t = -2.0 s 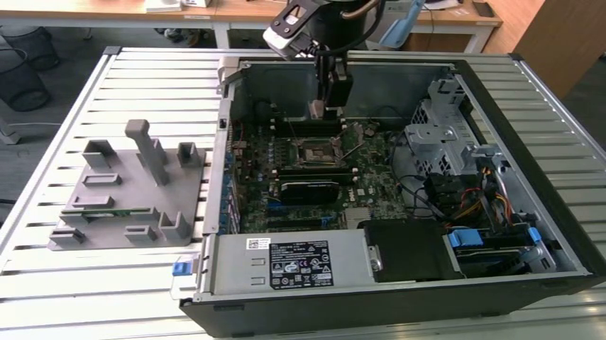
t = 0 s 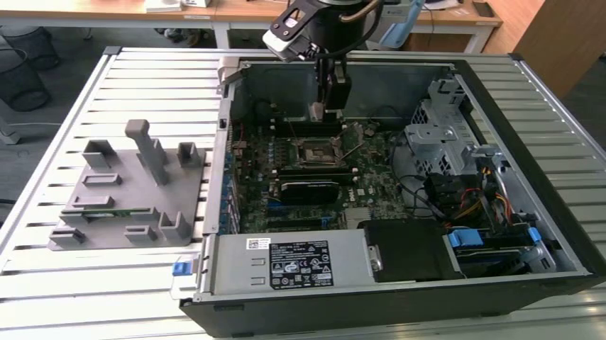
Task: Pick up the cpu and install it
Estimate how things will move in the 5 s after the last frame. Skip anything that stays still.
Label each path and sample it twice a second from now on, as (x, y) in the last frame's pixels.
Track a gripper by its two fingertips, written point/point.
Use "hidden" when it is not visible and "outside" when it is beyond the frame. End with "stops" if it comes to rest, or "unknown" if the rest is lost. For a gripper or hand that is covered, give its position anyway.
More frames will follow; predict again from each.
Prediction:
square silver CPU: (320, 110) (320, 111) (320, 112) (320, 113) (320, 114) (320, 116) (321, 119) (323, 122) (323, 125) (322, 127) (322, 130)
gripper: (328, 124)/(324, 107) (328, 125)/(324, 108) (328, 125)/(323, 109) (327, 126)/(323, 109) (327, 127)/(323, 110) (327, 130)/(323, 113) (327, 133)/(324, 116) (329, 135)/(325, 118) (328, 137)/(325, 120) (328, 140)/(324, 123) (327, 143)/(324, 127)

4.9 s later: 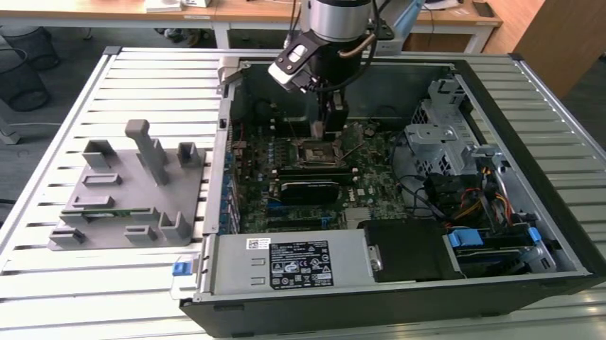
square silver CPU: (322, 129) (322, 132) (321, 134) (321, 136) (321, 139) (320, 142) (320, 144) stops
gripper: (327, 143)/(324, 126) (327, 146)/(323, 129) (326, 148)/(323, 131) (326, 149)/(323, 133) (326, 152)/(322, 136) (325, 156)/(322, 139) stops

